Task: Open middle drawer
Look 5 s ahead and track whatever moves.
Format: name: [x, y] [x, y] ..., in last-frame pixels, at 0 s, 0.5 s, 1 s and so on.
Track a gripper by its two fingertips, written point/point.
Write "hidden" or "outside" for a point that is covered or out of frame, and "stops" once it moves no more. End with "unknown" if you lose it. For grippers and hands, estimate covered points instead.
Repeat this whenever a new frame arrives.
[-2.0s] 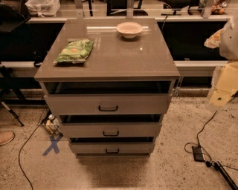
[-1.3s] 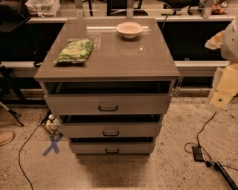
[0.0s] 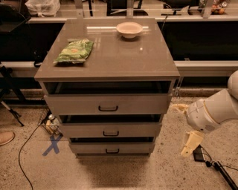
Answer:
robot gripper: [172, 106]/[183, 156] [171, 108]/[181, 157] [163, 115]/[174, 162] [157, 121]/[166, 165] [154, 122]/[163, 164] [151, 122]/[157, 163] [145, 121]/[148, 158] [141, 119]/[143, 154] [138, 117]/[139, 150] [138, 118]/[137, 148] [138, 120]/[135, 143]

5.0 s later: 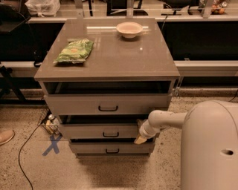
grey drawer with black handle: [110, 128] [110, 129] [110, 131] [110, 131] [110, 132] [110, 133] stops
robot gripper: [138, 120]/[135, 143] [138, 122]/[136, 137] [138, 124]/[137, 137] [138, 125]/[137, 137] [138, 127]/[137, 139] [138, 129]/[137, 141] [138, 129]/[137, 141] [138, 130]/[137, 144] [139, 131]/[138, 150] [139, 126]/[140, 157] [138, 124]/[140, 159]

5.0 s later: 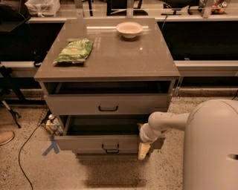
grey drawer with black handle: [110, 135] [110, 135] [110, 136] [110, 140] [110, 142] stops
robot gripper: [138, 124]/[140, 159] [139, 130]/[141, 157] [144, 135]/[143, 153] [144, 142]/[144, 155] [145, 146]/[145, 159] [145, 146]/[145, 160] [146, 147]/[146, 161] [147, 146]/[147, 163] [149, 143]/[148, 169] [150, 142]/[149, 173] [149, 146]/[149, 172]

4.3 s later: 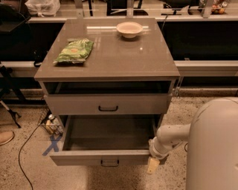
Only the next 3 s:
grey drawer with black handle: [110, 143] [110, 144] [109, 144] [109, 146] [109, 148] stops
robot gripper: [150, 141]/[149, 173] [150, 145]/[149, 172] [149, 148]/[150, 171] [149, 152]/[150, 171] [150, 154]/[151, 174] [151, 153]/[152, 178] [153, 144]/[157, 185]

